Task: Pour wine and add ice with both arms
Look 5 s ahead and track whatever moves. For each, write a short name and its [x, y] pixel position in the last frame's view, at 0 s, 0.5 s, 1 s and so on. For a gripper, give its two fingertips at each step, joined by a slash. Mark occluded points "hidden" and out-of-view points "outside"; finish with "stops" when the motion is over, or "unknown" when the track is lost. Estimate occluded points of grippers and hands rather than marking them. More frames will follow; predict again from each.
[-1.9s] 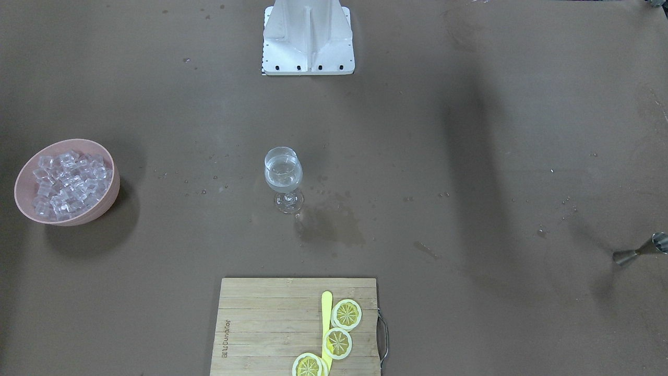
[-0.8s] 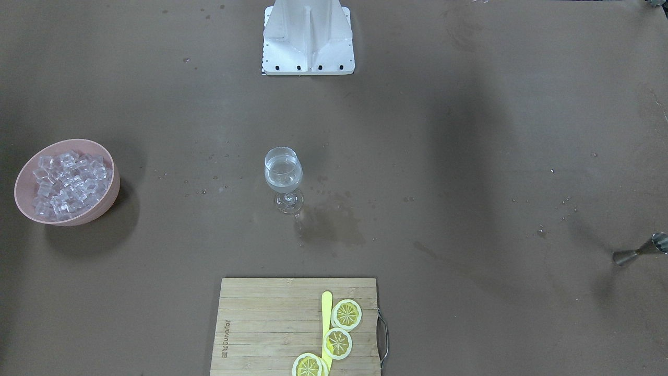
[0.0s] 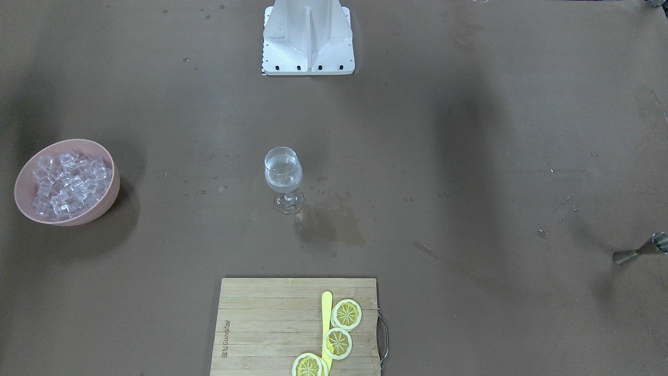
robot's left gripper: outside outside outside outside/[661, 225] outside/[655, 227] outside/[659, 232] [665, 235]/[639, 233] [662, 238]/[636, 237] [655, 244]/[629, 242] [656, 245]/[628, 243] [656, 252]/[629, 251]
robot's right gripper: outside outside outside [33, 159]/outside [55, 160]/[13, 152] [78, 160]/[35, 160] [78, 156]/[42, 158] [83, 155]/[52, 158] [87, 156]/[59, 159] stops

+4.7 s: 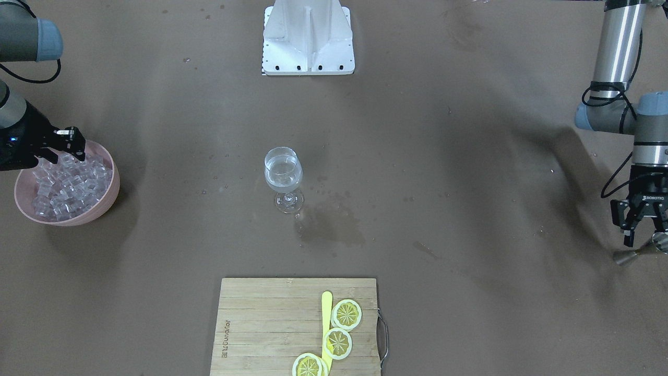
clear ice cube: [69, 161] [69, 161] [68, 162] [67, 163] [67, 159] [81, 156] [104, 158] [108, 162] [105, 165] [100, 164] [94, 163]
robot's left gripper: [656, 248]/[628, 246] [656, 253]/[629, 252] [655, 258]/[627, 257] [654, 258]/[629, 257] [652, 260]/[630, 259] [650, 260]/[632, 259] [649, 259]/[634, 259] [648, 258]/[636, 258] [645, 259]/[635, 259] [646, 263]/[635, 262] [650, 264]/[638, 264]
robot's right gripper: [84, 158]/[58, 161] [81, 160]/[64, 161] [78, 162]/[68, 163] [79, 163]/[70, 164] [72, 160]/[62, 160] [95, 154]/[83, 154] [119, 158]/[107, 158] [122, 164]/[110, 164] [121, 166]/[109, 166] [119, 166]/[106, 166] [113, 164]/[101, 164]

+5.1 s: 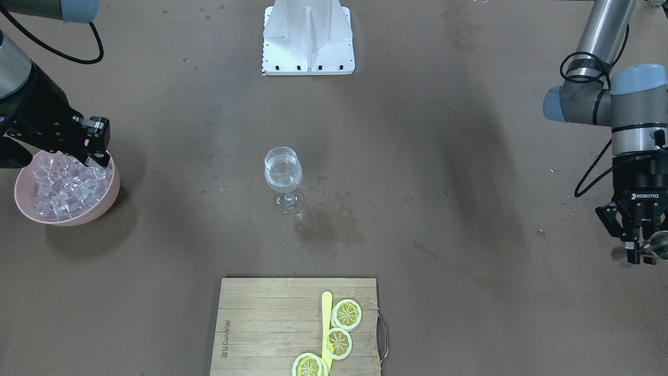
steel jigger: [644, 249] [579, 209] [497, 175] [405, 146] [363, 137] [348, 140] [334, 139] [327, 142] [321, 146] [315, 150] [317, 152]
clear ice cube: [93, 163] [78, 164] [66, 161] [57, 156] [53, 153] [52, 151] [54, 151] [52, 152] [50, 153] stops
robot's left gripper: [649, 264]/[636, 264] [607, 233]/[591, 233] [462, 187]/[448, 188] [395, 156]/[383, 159] [376, 157]/[365, 160] [363, 155]/[354, 159] [349, 153]/[341, 157] [334, 147]/[328, 152] [329, 154]/[324, 158] [325, 159]/[321, 164] [328, 161]/[324, 165]
robot's right gripper: [109, 165]/[96, 164] [95, 165]/[81, 166] [83, 167]/[69, 169] [75, 161]/[60, 163] [63, 159]/[47, 161] [68, 157]/[52, 159] [70, 156]/[54, 158] [68, 157]/[52, 159] stops

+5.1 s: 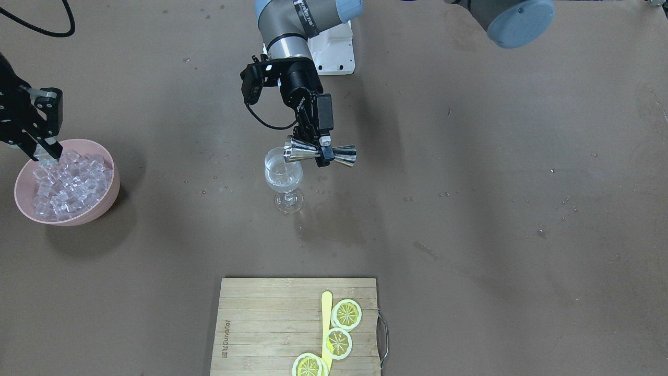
steel jigger: [318, 153] [320, 134] [399, 165] [487, 197] [576, 228] [665, 259] [665, 254] [664, 249] [648, 238] [644, 232] [640, 226]
clear ice cube: [46, 154] [48, 152] [78, 147] [131, 154] [190, 163] [248, 172] [266, 169] [282, 165] stops
robot's left gripper: [330, 162]/[326, 166] [332, 148]/[326, 153] [399, 167]/[388, 169] [577, 255]/[561, 255] [666, 292]/[652, 292] outside/[666, 278] outside outside/[667, 260] [649, 248]/[639, 248] [641, 239]/[632, 239] [638, 235]/[629, 235]
robot's right gripper: [62, 157]/[47, 159] [64, 156]/[48, 158] [86, 151]/[71, 153] [163, 143]/[150, 143] [218, 169]/[206, 170] [258, 177]/[246, 177] [282, 163]/[271, 164] [286, 166]/[275, 167] [289, 163]/[279, 164] stops

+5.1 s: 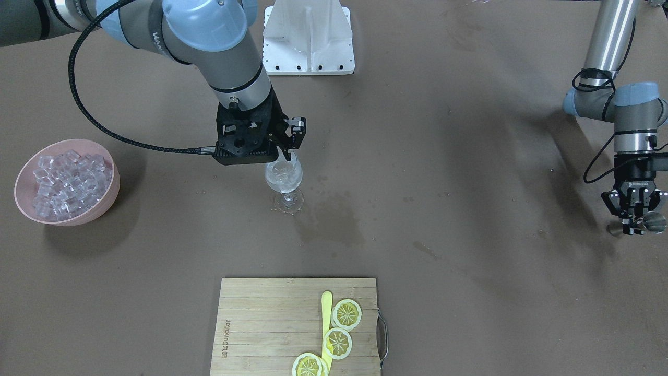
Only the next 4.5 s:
robot's left gripper: [638, 234]/[629, 235] [640, 233]/[627, 233] [645, 225]/[617, 224] [643, 206]/[604, 202] outside/[656, 181] outside outside outside outside outside
robot's right gripper: [290, 160]/[273, 161] [288, 160]/[266, 162] [234, 178]/[208, 179] [139, 190]/[111, 191] [75, 172]/[46, 174] [40, 174]/[11, 178] [37, 175]/[8, 179] [42, 171]/outside outside outside

